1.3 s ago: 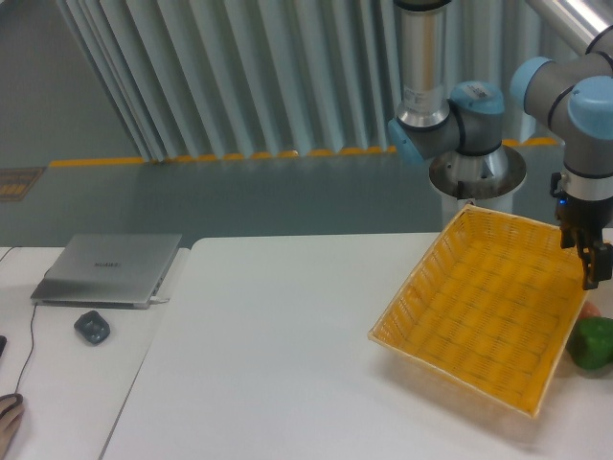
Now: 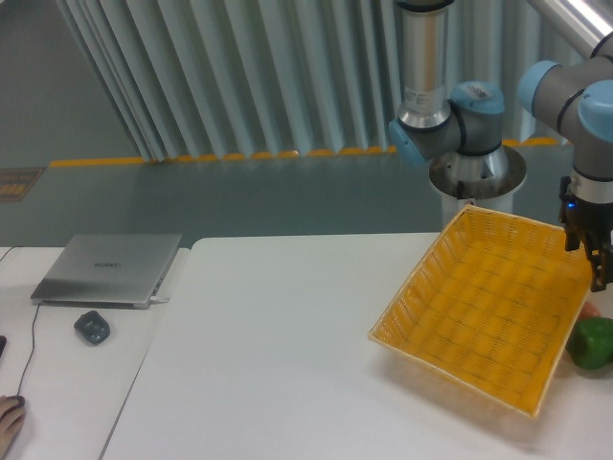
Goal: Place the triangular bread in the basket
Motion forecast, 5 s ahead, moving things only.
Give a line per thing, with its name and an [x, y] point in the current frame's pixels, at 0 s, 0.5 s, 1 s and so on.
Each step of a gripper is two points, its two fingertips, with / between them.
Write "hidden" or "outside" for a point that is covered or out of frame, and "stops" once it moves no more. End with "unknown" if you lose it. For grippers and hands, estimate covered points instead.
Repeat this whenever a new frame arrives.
triangular bread: hidden hidden hidden hidden hidden hidden hidden hidden [513, 253] [465, 296] [437, 334]
gripper: [600, 290]/[575, 252] outside outside outside outside outside outside outside [546, 236]/[546, 236] [458, 272]/[457, 271] [431, 328]/[423, 321]

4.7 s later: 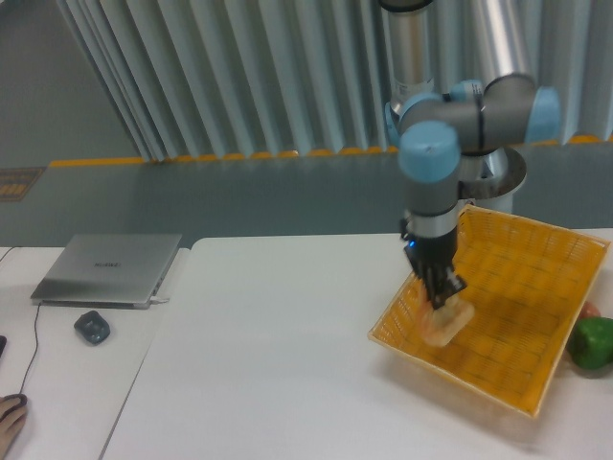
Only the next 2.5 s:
triangular bread: [442, 317] [435, 342] stops
gripper: [440, 300]/[439, 298] [435, 330]/[420, 317] [465, 330]/[430, 302] [523, 320]/[498, 284] [577, 316]/[551, 277] outside/[599, 270]

